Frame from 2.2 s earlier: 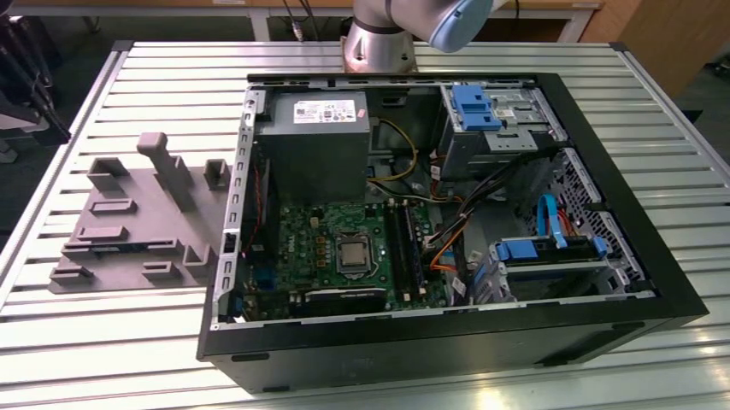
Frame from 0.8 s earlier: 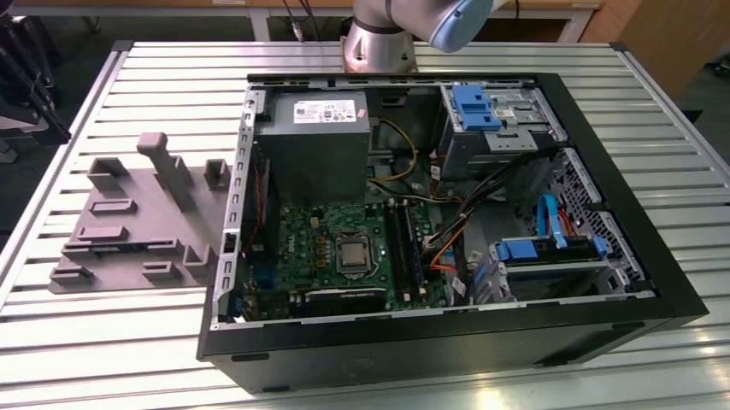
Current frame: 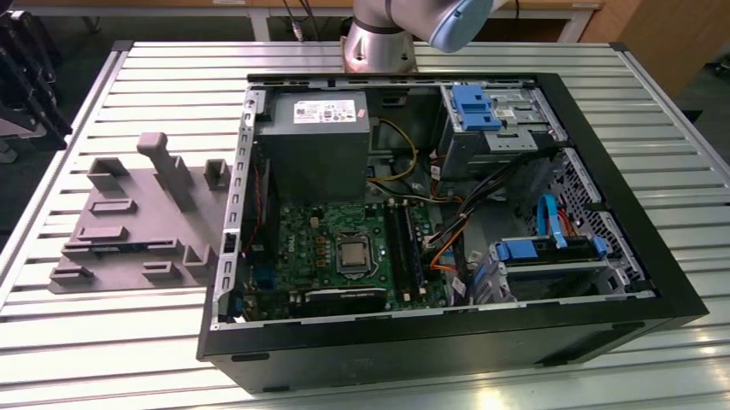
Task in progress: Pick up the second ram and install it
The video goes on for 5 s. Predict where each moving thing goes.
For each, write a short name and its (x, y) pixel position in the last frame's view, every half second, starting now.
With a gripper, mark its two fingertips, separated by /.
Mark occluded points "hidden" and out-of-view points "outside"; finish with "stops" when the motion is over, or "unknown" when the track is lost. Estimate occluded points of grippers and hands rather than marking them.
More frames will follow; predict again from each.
gripper: (64, 144)/(61, 155) (64, 142)/(60, 157) (65, 139)/(59, 160) (66, 140)/(60, 161) (68, 142)/(62, 164) (71, 146)/(64, 167) (72, 146)/(65, 167) (72, 147)/(65, 168) (74, 149)/(68, 170) (77, 153)/(71, 174) (81, 158)/(75, 178)

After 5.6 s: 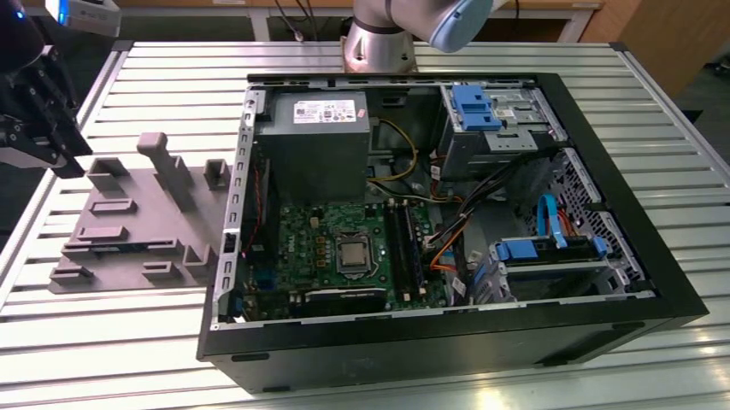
gripper: (85, 161)/(78, 182) (85, 162)/(78, 182) (85, 162)/(79, 182) (87, 162)/(81, 183) (90, 163)/(83, 184) (90, 164)/(83, 184) (91, 164)/(84, 185) (92, 166)/(85, 186) (94, 168)/(86, 189) stops

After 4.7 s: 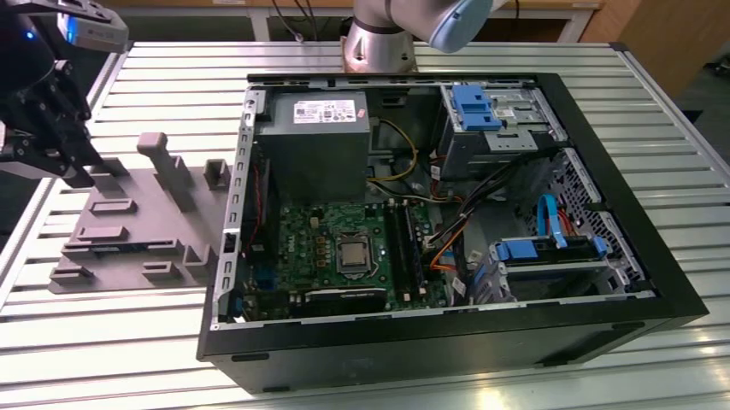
gripper: (96, 171)/(88, 191) (97, 175)/(90, 195) (98, 180)/(91, 201) (101, 185)/(93, 205) (99, 189)/(91, 210) (96, 191)/(87, 212) (96, 198)/(87, 218) (97, 199)/(88, 219) stops

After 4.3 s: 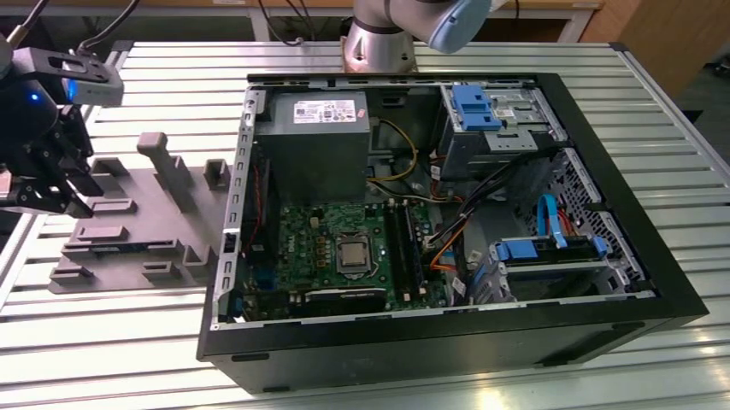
gripper: (98, 200)/(89, 220) (100, 202)/(91, 222) (100, 203)/(92, 223) (100, 203)/(92, 223) (101, 203)/(92, 223) (103, 206)/(95, 226) (106, 211)/(98, 231) stops

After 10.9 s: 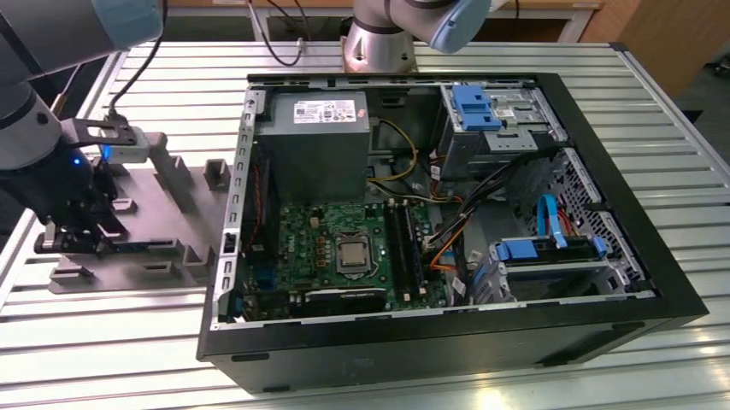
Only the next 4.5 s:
gripper: (120, 235)/(113, 254) (123, 238)/(116, 257) (124, 242)/(118, 258) (124, 245)/(120, 258) stops

